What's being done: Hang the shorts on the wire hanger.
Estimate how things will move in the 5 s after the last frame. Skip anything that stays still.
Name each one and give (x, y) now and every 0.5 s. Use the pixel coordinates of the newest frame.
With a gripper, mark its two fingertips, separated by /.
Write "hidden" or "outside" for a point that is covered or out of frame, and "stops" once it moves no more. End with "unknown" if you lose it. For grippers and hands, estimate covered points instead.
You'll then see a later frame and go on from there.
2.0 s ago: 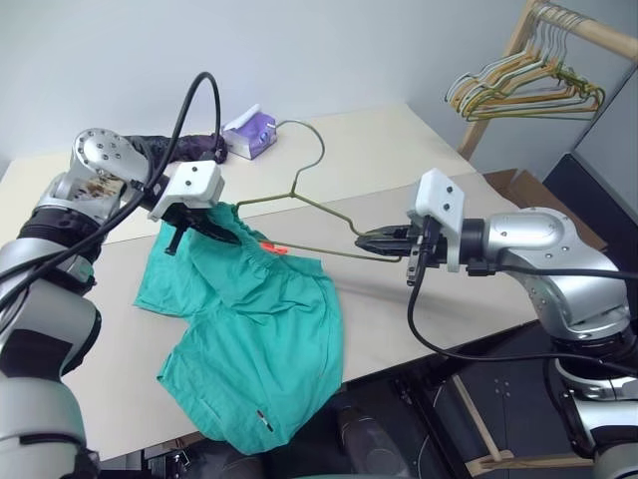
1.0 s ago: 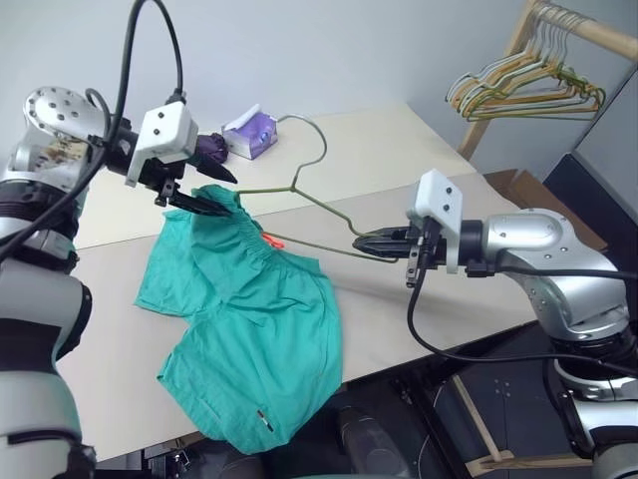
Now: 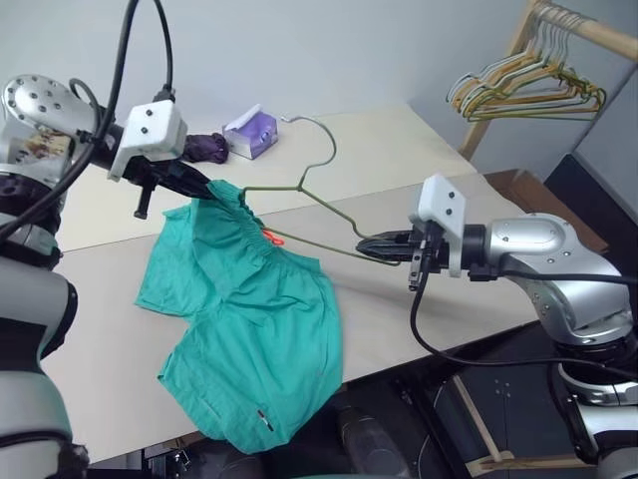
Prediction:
teal shorts: (246, 324) (250, 324) (250, 323) (250, 324) (251, 325) (250, 327) (257, 325) stops
olive green wire hanger: (301, 206) (299, 212) (302, 209) (299, 214) (297, 215) (293, 215) (290, 207) (289, 195) (293, 199) stops
left gripper: (216, 200)/(216, 194) (216, 207)/(223, 189) (216, 201)/(217, 194) (217, 217)/(228, 193) (231, 249)/(233, 215) (234, 248)/(234, 233) (236, 246)/(235, 239) (239, 243)/(238, 236) stops
right gripper: (355, 249)/(358, 242) (355, 249)/(358, 243) (356, 249)/(359, 243) (355, 251)/(358, 245) (354, 251)/(357, 245) (352, 249)/(355, 243) (346, 256)/(353, 235) (343, 264)/(356, 229) (329, 273)/(342, 250) (314, 281)/(327, 270) (322, 272)/(327, 268)

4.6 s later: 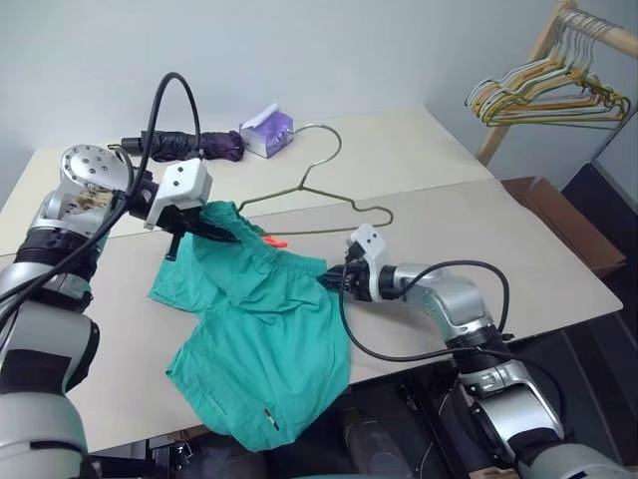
teal shorts: (259, 323) (260, 321) (264, 317) (275, 311) (279, 308) (280, 308) (282, 308) (276, 312) (221, 339) (240, 316) (273, 303)
olive green wire hanger: (297, 205) (293, 200) (287, 193) (275, 206) (263, 217) (254, 217) (253, 221) (240, 230) (220, 242) (284, 181) (338, 130)
left gripper: (240, 242)/(239, 235) (240, 241)/(239, 234) (237, 239)/(236, 232) (223, 246)/(222, 240) (210, 252)/(209, 246) (200, 252)/(199, 246) (198, 256)/(197, 250) (180, 263)/(179, 257) (162, 277)/(161, 271) (231, 228)/(230, 222) (280, 198)/(279, 192)
right gripper: (316, 278)/(322, 273) (324, 271)/(329, 267) (346, 267)/(350, 263) (365, 256)/(369, 252) (369, 254)/(373, 250) (364, 258)/(368, 254) (364, 259)/(368, 255) (385, 262)/(389, 259) (426, 251)/(430, 249) (337, 261)/(342, 257) (383, 237)/(388, 235)

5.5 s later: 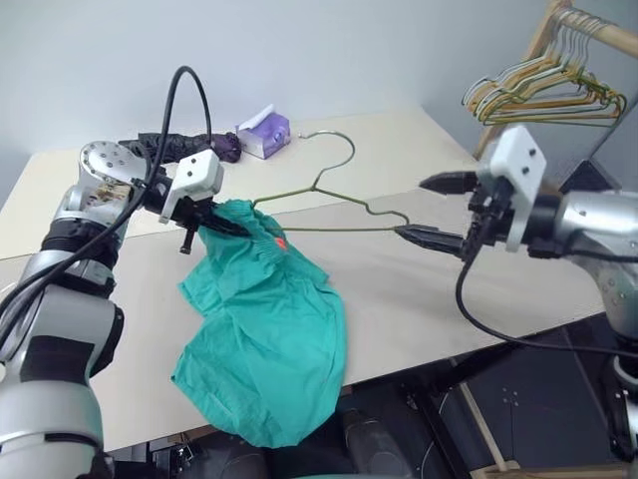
olive green wire hanger: (312, 204) (319, 207) (321, 206) (324, 221) (324, 218) (324, 228) (324, 237) (311, 252) (308, 246) (319, 238) (321, 226)
left gripper: (252, 236)/(251, 230) (257, 239)/(256, 233) (255, 234)/(254, 222) (234, 220)/(235, 174) (205, 247)/(214, 207) (210, 229)/(216, 206) (216, 212)/(217, 206) (217, 204)/(218, 197) (211, 206)/(215, 186) (201, 211)/(210, 170) (232, 232)/(250, 186)
right gripper: (394, 230)/(419, 185) (359, 224)/(372, 200) (352, 228)/(356, 223) (351, 246)/(354, 242) (349, 245)/(353, 240) (352, 253)/(356, 248) (355, 261)/(359, 256) (342, 270)/(346, 266) (338, 266)/(342, 261) (346, 261)/(351, 256) (349, 250)/(353, 245)

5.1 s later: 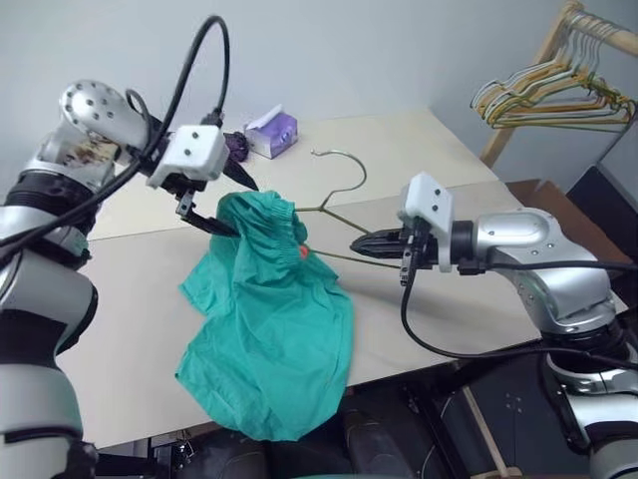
teal shorts: (268, 318) (263, 317) (261, 316) (261, 314) (259, 313) (262, 311) (269, 309) (282, 305) (295, 299) (320, 285) (320, 285)
olive green wire hanger: (321, 224) (326, 217) (328, 211) (319, 203) (299, 194) (301, 190) (298, 198) (293, 209) (290, 218) (304, 229) (316, 230)
left gripper: (240, 236)/(259, 191) (247, 246)/(259, 209) (261, 239)/(261, 231) (256, 236)/(256, 229) (246, 236)/(246, 229) (247, 235)/(247, 228) (241, 236)/(241, 229) (232, 237)/(231, 231) (227, 242)/(226, 236) (245, 259)/(244, 252) (252, 250)/(251, 244)
right gripper: (349, 247)/(353, 242) (355, 241)/(359, 236) (356, 236)/(361, 229) (371, 241)/(381, 226) (419, 269)/(445, 242) (325, 288)/(346, 273) (337, 278)/(353, 267) (371, 260)/(380, 254) (392, 240)/(396, 235) (379, 207)/(385, 199) (361, 230)/(372, 208)

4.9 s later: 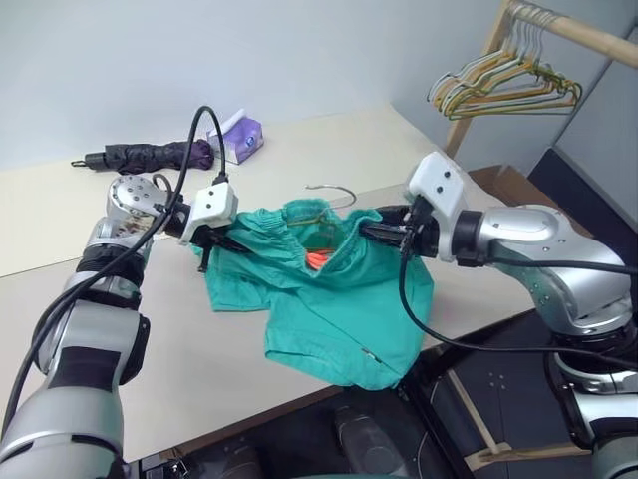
teal shorts: (321, 285) (314, 282) (312, 282) (315, 281) (323, 280) (330, 279) (335, 278) (334, 276) (326, 278) (320, 281) (318, 278)
olive green wire hanger: (317, 232) (312, 218) (315, 219) (318, 212) (325, 208) (332, 205) (338, 203) (349, 200) (354, 203) (350, 212) (344, 213)
left gripper: (252, 251)/(251, 245) (253, 243)/(252, 237) (256, 244)/(255, 238) (256, 243)/(255, 237) (243, 255)/(244, 233) (230, 266)/(233, 228) (239, 255)/(238, 239) (223, 237)/(222, 233) (205, 243)/(204, 238) (200, 248)/(199, 243) (205, 240)/(206, 231)
right gripper: (358, 230)/(368, 212) (381, 233)/(400, 188) (371, 191)/(390, 148) (308, 195)/(319, 179) (316, 190)/(324, 179) (323, 186)/(328, 180) (328, 184)/(332, 178) (340, 181)/(344, 176) (351, 183)/(354, 178) (348, 194)/(352, 189) (343, 196)/(347, 191)

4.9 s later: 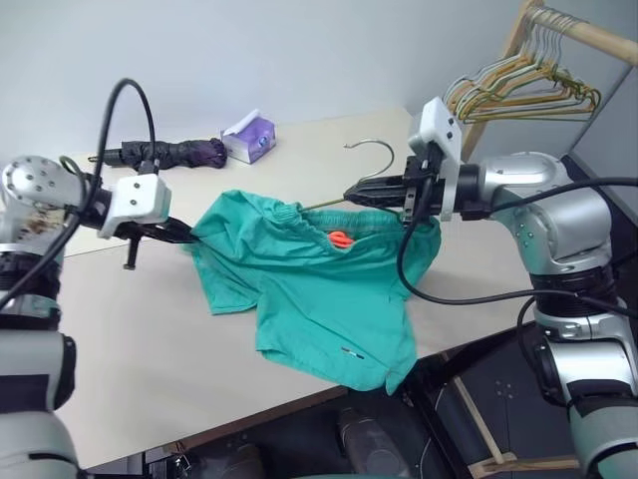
teal shorts: (318, 277) (319, 280) (320, 282) (320, 282) (319, 284) (318, 286) (312, 288) (314, 288) (324, 288) (334, 288) (407, 274)
olive green wire hanger: (344, 214) (344, 211) (345, 209) (344, 206) (343, 207) (348, 215) (348, 220) (351, 218) (365, 212) (380, 206) (476, 195)
left gripper: (200, 241)/(199, 236) (226, 238)/(231, 214) (251, 236)/(262, 192) (279, 237)/(283, 212) (293, 234)/(291, 227) (296, 229)/(294, 223) (296, 227)/(294, 221) (295, 221)/(292, 212) (291, 195)/(283, 169) (288, 169)/(273, 126) (330, 135)/(308, 88)
right gripper: (343, 197)/(347, 192) (342, 193)/(346, 188) (341, 189)/(345, 184) (339, 186)/(343, 181) (339, 187)/(343, 179) (371, 204)/(386, 172) (429, 254)/(448, 215) (403, 264)/(422, 232) (413, 264)/(426, 243) (424, 263)/(431, 254) (498, 264)/(502, 258)

